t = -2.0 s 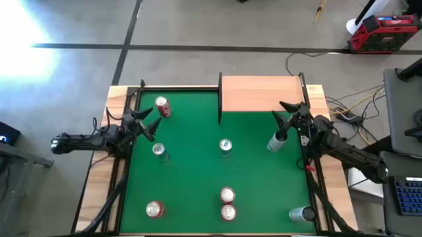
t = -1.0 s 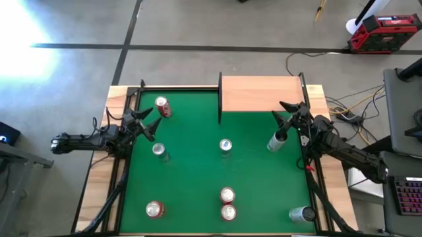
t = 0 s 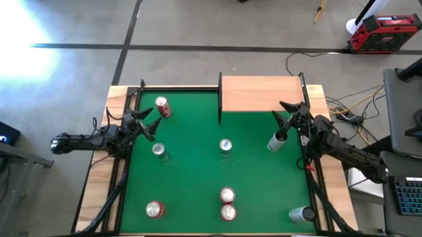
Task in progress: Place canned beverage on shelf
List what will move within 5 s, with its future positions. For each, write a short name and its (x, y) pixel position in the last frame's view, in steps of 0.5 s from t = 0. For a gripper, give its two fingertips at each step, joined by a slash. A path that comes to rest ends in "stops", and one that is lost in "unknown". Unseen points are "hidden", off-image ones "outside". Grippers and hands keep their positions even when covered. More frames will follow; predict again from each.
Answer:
robot's right gripper: (271, 112)/(278, 103) (271, 112)/(278, 103) (271, 112)/(278, 103) (271, 112)/(278, 103) (273, 108)/(281, 101) (273, 108)/(282, 100) (274, 107)/(283, 100) (275, 105)/(283, 98) (276, 104)/(283, 99) (272, 115)/(283, 115) (274, 133)/(288, 133)

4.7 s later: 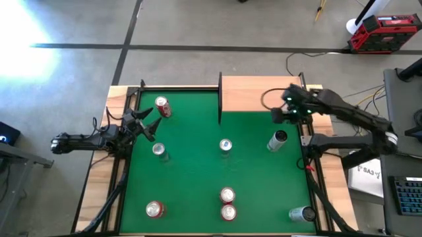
white can with black top: (277, 140) (276, 140) (275, 140) (275, 140) (270, 142) (270, 141) (271, 140) (266, 137) stops
robot's right gripper: (272, 122)/(284, 122) (272, 135)/(285, 135) (269, 139)/(283, 138) (268, 139)/(281, 138) (266, 141)/(274, 137) (276, 143)/(278, 134) (273, 142)/(273, 131) (269, 140)/(270, 130) (269, 142)/(268, 130) (267, 141)/(272, 127) (265, 147)/(279, 137)

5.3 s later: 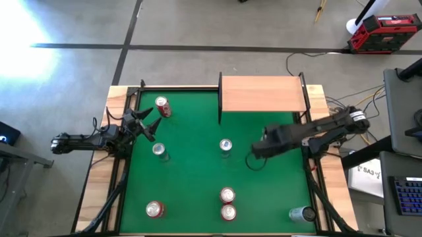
white can with black top: (268, 138) (268, 138) (268, 138) (268, 138) (269, 138) (269, 137) (268, 136) (272, 125) (280, 109) (289, 92) (291, 82)
robot's right gripper: (263, 151)/(280, 146) (262, 152)/(280, 152) (259, 150)/(276, 153) (263, 143)/(279, 146) (262, 137)/(278, 140) (261, 135)/(274, 138) (261, 137)/(271, 139) (264, 126)/(275, 127) (279, 97)/(292, 97) (286, 86)/(298, 88) (285, 77)/(296, 80)

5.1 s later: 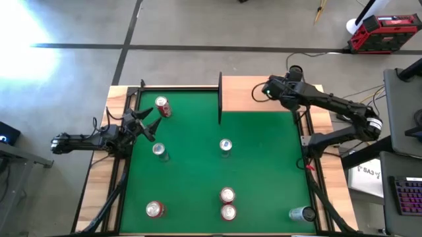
robot's right gripper: (285, 76)/(297, 79) (287, 71)/(299, 74) (289, 70)/(299, 74) (290, 70)/(300, 74) (288, 69)/(301, 74) (288, 73)/(303, 79) (279, 100)/(295, 104) (276, 136)/(292, 138) (290, 179)/(306, 181) (297, 207)/(314, 204) (299, 217)/(316, 214)

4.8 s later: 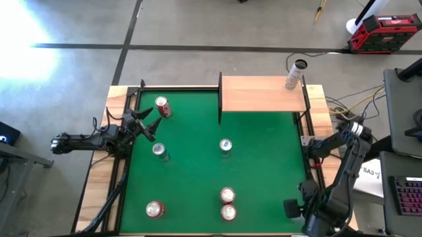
white can with black top: (302, 214) hidden hidden hidden hidden hidden hidden (270, 145) (269, 143) stops
robot's right gripper: (297, 213)/(314, 210) (301, 220)/(318, 218) (303, 220)/(320, 220) (303, 221)/(317, 221) (288, 194)/(301, 194) (272, 172)/(285, 172) (268, 148)/(279, 155) (268, 139)/(275, 149) (269, 138)/(271, 150) (269, 136)/(272, 148) (269, 135)/(274, 147)

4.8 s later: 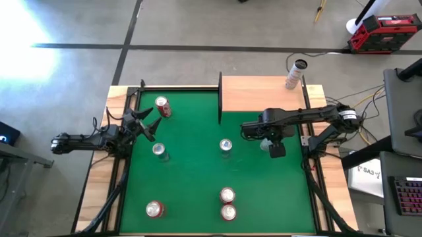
robot's right gripper: (271, 135)/(274, 147) (268, 134)/(274, 147) (262, 131)/(278, 140) (256, 140)/(273, 136) (261, 140)/(278, 138) (260, 143)/(276, 143) (261, 142)/(275, 143) (262, 139)/(272, 140) (266, 136)/(277, 140) stops

